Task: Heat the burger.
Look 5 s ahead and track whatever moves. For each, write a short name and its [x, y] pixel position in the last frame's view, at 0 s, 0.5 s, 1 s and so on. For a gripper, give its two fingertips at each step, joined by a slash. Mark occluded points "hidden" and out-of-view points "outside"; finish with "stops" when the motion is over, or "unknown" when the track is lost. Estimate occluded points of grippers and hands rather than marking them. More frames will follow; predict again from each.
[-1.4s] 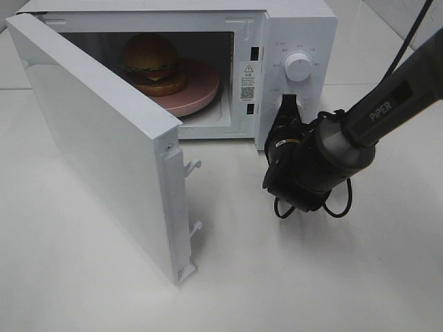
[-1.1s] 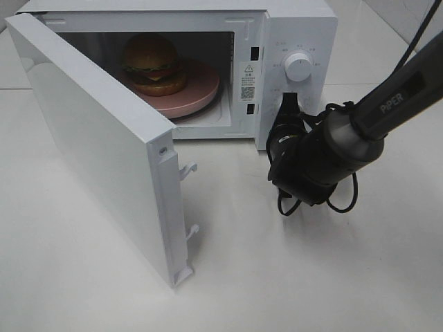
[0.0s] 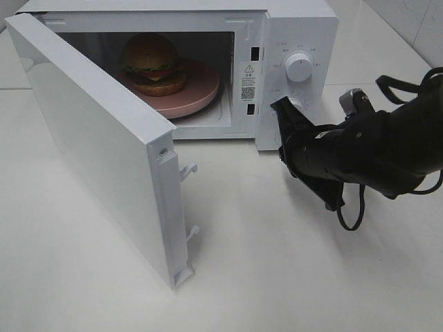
right gripper: [285, 149]/[288, 155] [286, 149]/[287, 154] [286, 149]/[285, 154] [287, 149]/[284, 154] [294, 141]/[292, 167] [278, 111]/[295, 155] [260, 98]/[283, 144] [249, 92]/[271, 142] [238, 86]/[259, 140] [218, 82]/[236, 138] [204, 83]/[218, 136]

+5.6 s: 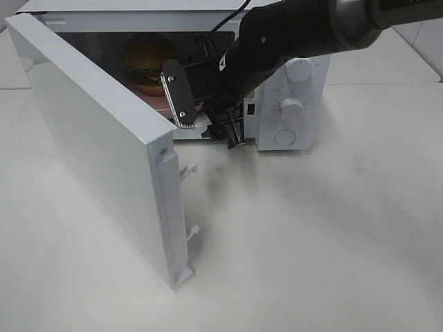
burger: [154, 65] [154, 65] [154, 65] [157, 64] [165, 62] [166, 66] [162, 71] [157, 74] [153, 77] [157, 86] [172, 93]
pink plate: [165, 87] [165, 87] [165, 87] [167, 87] [172, 86] [174, 90] [172, 96] [169, 101] [167, 106] [172, 115] [187, 123]
right gripper: [191, 84]/[204, 135] [183, 85]/[195, 133] [180, 89]/[191, 137] [180, 95]/[189, 133] [184, 104]/[188, 122] [188, 112]/[190, 122] [193, 116]/[194, 126] [198, 118]/[200, 127] [204, 121]/[206, 129] [218, 126]/[220, 134] [239, 135]/[241, 143]

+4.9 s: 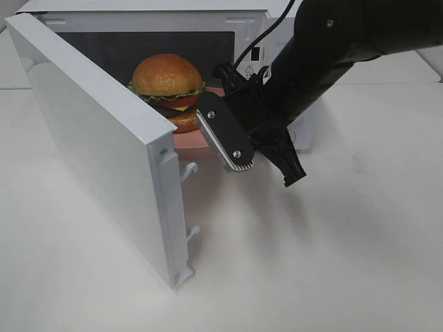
burger: [167, 93] [188, 93] [204, 90] [222, 89] [247, 91] [290, 107] [343, 112] [395, 117] [437, 121] hidden hidden
pink plate: [183, 122] [201, 126] [217, 127] [235, 129] [265, 137] [313, 155] [358, 159] [403, 163] [439, 164] [436, 155] hidden
right gripper: [235, 133]/[237, 142] [258, 141]/[260, 149] [271, 149]/[274, 158] [284, 160]/[289, 170] [307, 179]/[316, 192] [345, 202]/[355, 217] outside outside outside outside outside

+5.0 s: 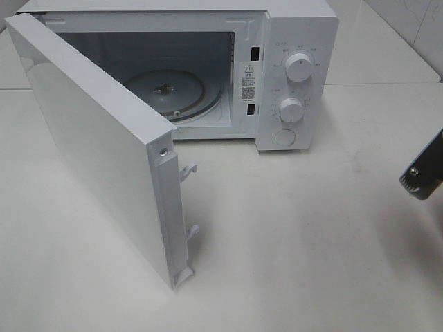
pink plate: hidden hidden hidden [442, 252] [442, 247] [440, 239] [437, 235] stops
right gripper: outside outside outside [433, 268]/[422, 282] [432, 266]/[417, 279] [430, 258]/[404, 274] [429, 251]/[391, 270] outside outside outside outside

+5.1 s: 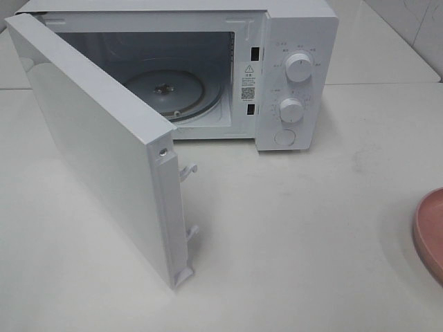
white microwave door: [100, 144] [100, 144] [100, 144] [100, 144] [100, 144] [100, 144] [100, 144] [100, 144] [105, 142] [120, 119] [136, 97]
left gripper: outside outside outside outside outside outside outside [0, 131]/[6, 149] [57, 104]/[69, 133] [109, 92]/[125, 118] [161, 79]/[180, 102]

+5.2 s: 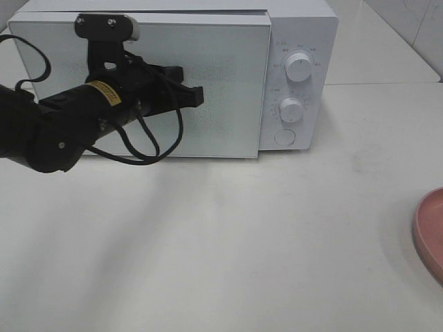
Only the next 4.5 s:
left gripper: [181, 74]/[202, 96] [206, 76]/[229, 96] [200, 122]/[212, 142] [154, 172]/[155, 211] outside outside outside outside outside outside

